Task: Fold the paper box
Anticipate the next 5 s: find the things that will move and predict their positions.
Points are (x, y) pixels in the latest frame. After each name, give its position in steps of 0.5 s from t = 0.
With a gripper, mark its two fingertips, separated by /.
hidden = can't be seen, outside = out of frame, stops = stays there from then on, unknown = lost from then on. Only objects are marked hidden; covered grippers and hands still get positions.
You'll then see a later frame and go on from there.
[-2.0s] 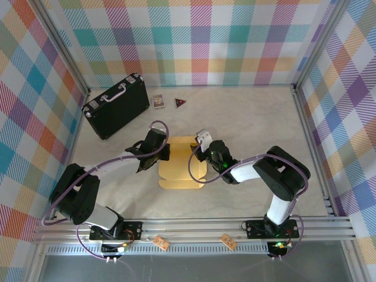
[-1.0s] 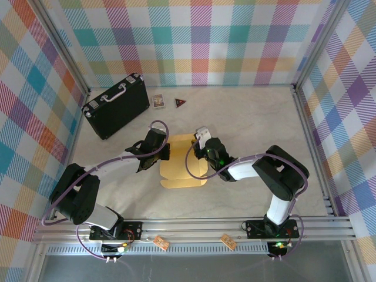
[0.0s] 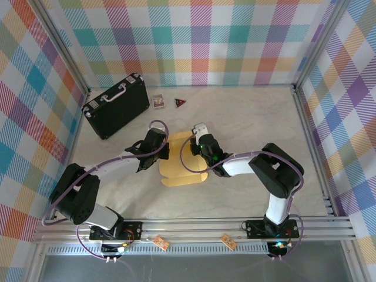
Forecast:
robot's left gripper: (163, 147)/(164, 147) (163, 148)/(169, 149) (165, 150)/(173, 151) (170, 142)/(176, 144) (172, 141)/(173, 142) (170, 145)/(175, 145) (171, 149)/(172, 149) (161, 148)/(176, 150) (156, 147)/(170, 148) (168, 140)/(174, 141) (171, 138)/(172, 138)
robot's right gripper: (194, 136)/(196, 135) (203, 139)/(204, 139) (205, 139)/(206, 138) (203, 140)/(204, 139) stops

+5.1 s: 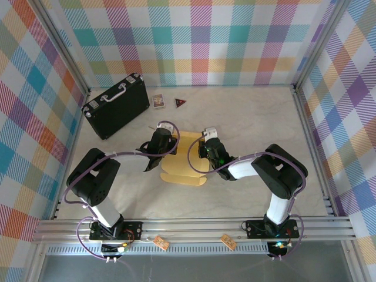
robot's left gripper: (171, 138)/(172, 138) (171, 141)/(175, 142) (170, 143)/(175, 143) (172, 146)/(173, 146) (171, 146)/(174, 147) (172, 146)/(173, 146) (161, 152)/(175, 154) (161, 149)/(172, 151) (171, 143)/(171, 143) (171, 143)/(172, 143) (166, 144)/(167, 144)

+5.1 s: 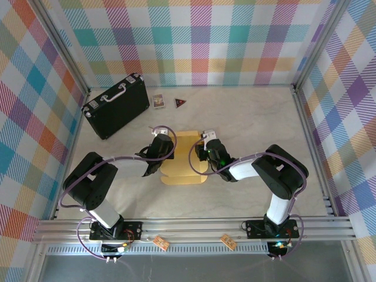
robot's left gripper: (166, 144)/(167, 144) (166, 146)/(166, 146) (166, 147)/(166, 147) (165, 147)/(165, 147) (164, 147)/(164, 148) (163, 148)/(163, 148) (162, 148)/(162, 148) (162, 148)/(162, 148) (163, 148)/(163, 148) (163, 147)/(163, 147) (158, 146)/(176, 147)
robot's right gripper: (198, 144)/(202, 143) (197, 145)/(201, 144) (197, 145)/(197, 144) (194, 145)/(196, 144) (192, 146)/(195, 144) (192, 145)/(194, 144) (191, 148)/(192, 147) (188, 150)/(195, 146) (190, 146)/(197, 142) (193, 142)/(194, 141) (194, 142)/(195, 141)

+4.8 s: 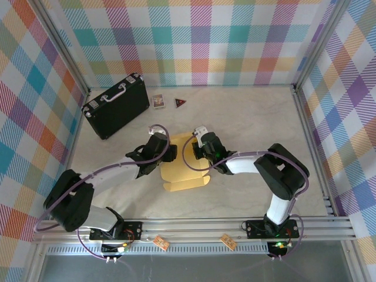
yellow paper box: (184, 162) (185, 164) (190, 166) (196, 173) (197, 170) (197, 167) (201, 170) (205, 170) (206, 168) (206, 166) (205, 165)
robot's left gripper: (158, 147)/(173, 148) (142, 145)/(163, 146) (141, 148)/(159, 145) (153, 159)/(166, 156) (158, 158)/(171, 156) (159, 157)/(168, 155) (169, 161)/(179, 160) (177, 162)/(187, 162) (179, 160)/(189, 161) stops
robot's right gripper: (195, 143)/(196, 142) (194, 142)/(195, 141) (192, 150)/(193, 149) (193, 159)/(196, 155) (190, 154)/(194, 149) (188, 154)/(192, 149) (191, 156)/(195, 150) (193, 159)/(197, 154) (197, 154)/(201, 149) (193, 150)/(195, 146) (189, 150)/(193, 145)

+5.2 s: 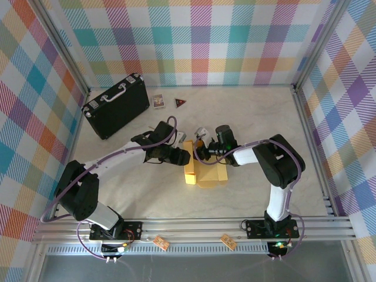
yellow paper box: (205, 164) (204, 164) (202, 162) (202, 163) (201, 164) (198, 166) (193, 169) stops
robot's left gripper: (178, 158)/(187, 160) (177, 158)/(186, 160) (177, 158)/(186, 161) (177, 159)/(186, 161) (177, 159)/(185, 161) (170, 154)/(180, 156) (172, 152)/(181, 153) (174, 154)/(182, 155) (175, 154)/(183, 155) (179, 155)/(186, 156) (180, 156)/(186, 156)
robot's right gripper: (189, 152)/(194, 145) (191, 151)/(195, 142) (189, 147)/(191, 137) (186, 151)/(185, 142) (184, 147)/(184, 146) (190, 143)/(191, 143) (191, 146)/(192, 145) (189, 152)/(193, 148) stops

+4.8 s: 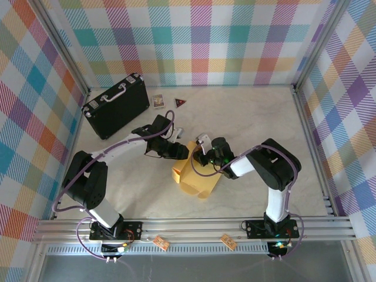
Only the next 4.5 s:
robot's right gripper: (192, 152)/(194, 150) (190, 149)/(191, 148) (191, 148)/(192, 147) (189, 148)/(192, 146) (188, 151)/(193, 147) (190, 145)/(191, 144) (190, 150)/(197, 144) (187, 175)/(193, 167) (172, 181)/(178, 173) (169, 172)/(173, 168)

